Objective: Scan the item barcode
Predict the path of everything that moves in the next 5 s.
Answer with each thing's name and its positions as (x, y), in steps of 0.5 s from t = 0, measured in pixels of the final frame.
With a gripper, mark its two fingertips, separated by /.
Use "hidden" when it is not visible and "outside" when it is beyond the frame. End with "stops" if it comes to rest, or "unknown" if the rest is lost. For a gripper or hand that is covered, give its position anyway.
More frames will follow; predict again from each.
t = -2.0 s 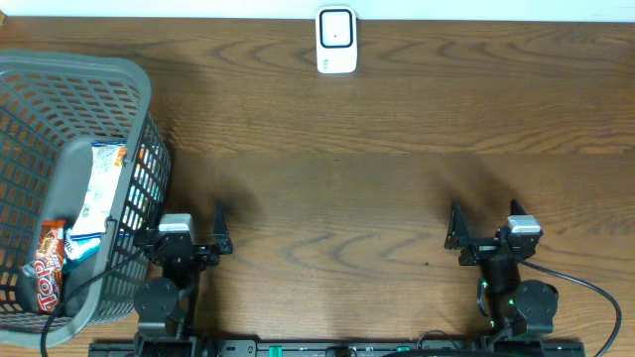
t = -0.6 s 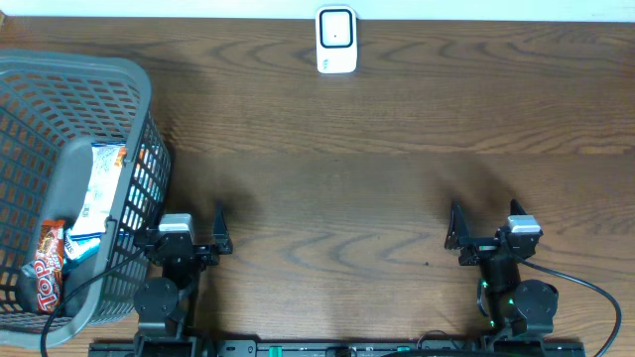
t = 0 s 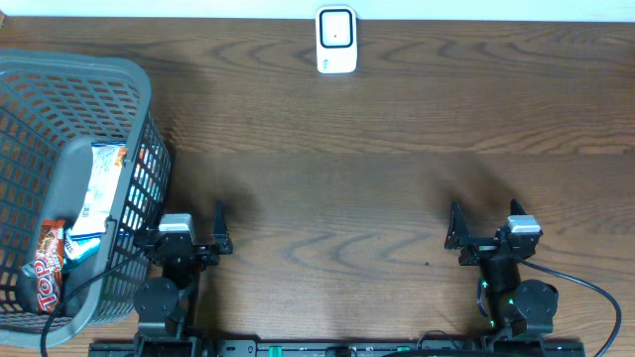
robot's left gripper: (163, 203)/(217, 203) (162, 203)/(217, 203) (162, 203)/(217, 203) (162, 203)/(217, 203) (162, 203)/(217, 203) (162, 203)/(217, 203) (162, 201)/(218, 201) (211, 180)/(265, 216) (207, 112)/(263, 147) (111, 102)/(184, 112) (62, 131)/(128, 123)

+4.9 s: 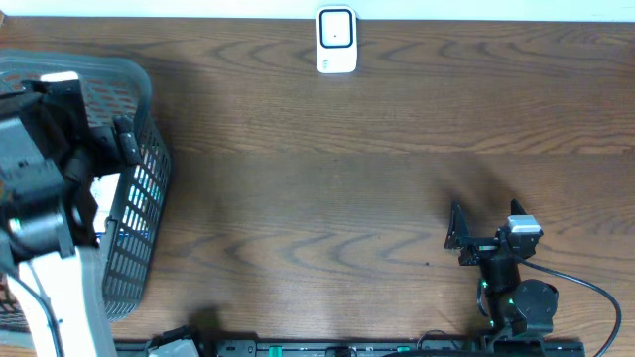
white and blue snack bag: (107, 190) (117, 190) (119, 190) (119, 190) (119, 186) (119, 182) (117, 174) (73, 137) (67, 160) (70, 179) (71, 193)
blue mouthwash bottle: hidden (81, 249) (83, 248) (83, 248) (83, 246) (83, 245) (84, 236) (83, 225) stops
mint green packet: hidden hidden hidden hidden hidden hidden (137, 164) (105, 118) (99, 139) (101, 159) (105, 182)
robot's left gripper: (54, 131)/(123, 122) (76, 136)/(133, 120) (51, 209)/(80, 159) (85, 247)/(109, 197) (104, 249)/(125, 203) (118, 224)/(138, 182) (129, 190)/(130, 188) (75, 135)/(76, 132) (66, 170)/(67, 168) (73, 181)/(74, 179) (63, 204)/(68, 199)

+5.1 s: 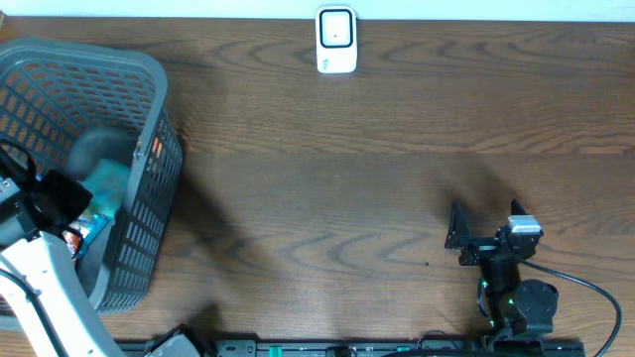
white and blue snack bag: (71, 196) (79, 195) (35, 115) (114, 75) (256, 140) (285, 191) (300, 193) (315, 194) (324, 194) stops
mint green packet: (106, 186) (141, 198) (141, 198) (141, 198) hidden hidden hidden hidden (141, 198) hidden hidden
robot's left gripper: (58, 208)/(69, 196) (62, 200)/(63, 199) (31, 133)/(32, 131) (116, 105)/(118, 105) (234, 157)/(236, 157) (268, 191)/(269, 191) (296, 196)/(297, 196) (283, 204)/(318, 206) (270, 209)/(313, 209) (256, 137)/(308, 156) (85, 153)/(151, 122)

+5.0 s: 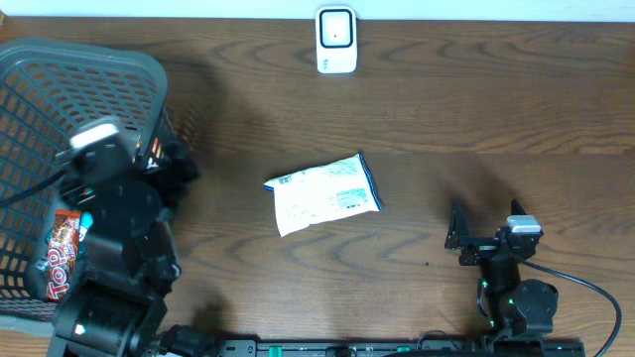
red candy bar: (62, 256) (62, 256) (62, 256) (62, 256) (62, 256) (62, 256) (62, 256) (63, 255) (57, 231) (48, 202) (63, 175)
blue mouthwash bottle: (82, 223) (82, 223) (82, 223) (82, 223) (82, 223) (82, 223) (82, 223) (82, 223) (83, 218) (83, 211) (83, 206)
robot's left gripper: (85, 153)/(151, 122) (22, 208)/(54, 152) (52, 246)/(38, 193) (63, 260)/(32, 218) (61, 267)/(30, 228) (65, 265)/(44, 239) (69, 270)/(41, 235) (66, 265)/(48, 242) (57, 255)/(56, 254) (45, 218)/(45, 216) (18, 121)/(18, 120)

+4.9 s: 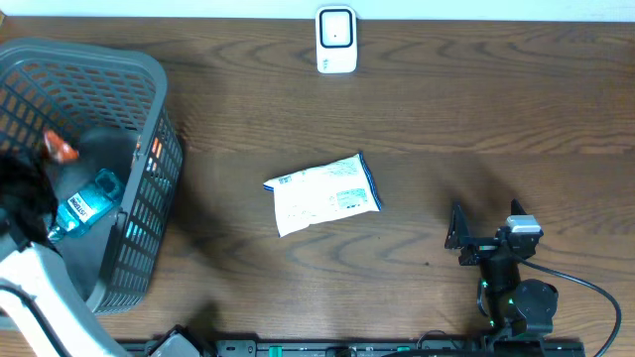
white and blue snack bag: (324, 194) (324, 194) (324, 194) (324, 194) (324, 195) (313, 198) (281, 202) stops
red candy bar: (42, 178) (147, 162) (253, 145) (351, 142) (387, 182) (370, 194) (335, 172) (345, 188) (351, 194) stops
robot's left gripper: (25, 147)/(25, 146) (98, 65)/(99, 64) (265, 93)/(266, 94) (355, 141)/(356, 141) (392, 186)/(393, 186) (365, 196)/(366, 196) (316, 165)/(318, 166) (341, 190)/(343, 191) (323, 148)/(364, 163) (147, 107)/(208, 92) (35, 190)/(50, 134)

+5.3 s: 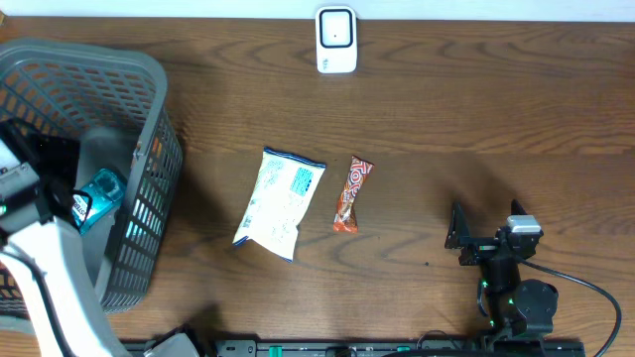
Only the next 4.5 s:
blue mouthwash bottle: (83, 206) (83, 206) (83, 206) (83, 205) (82, 199) (66, 177) (52, 123) (158, 91) (283, 110) (373, 148)
mint green packet: (141, 198) (141, 198) (141, 198) (142, 204) (144, 211) stops
robot's left gripper: (49, 203)/(58, 149) (85, 215)/(69, 168) (95, 215)/(78, 172) (102, 223)/(90, 186) (105, 225)/(99, 196) (71, 193)/(63, 158) (51, 138)/(40, 102) (170, 99)/(175, 70) (292, 120)/(314, 104) (367, 159)/(396, 157)

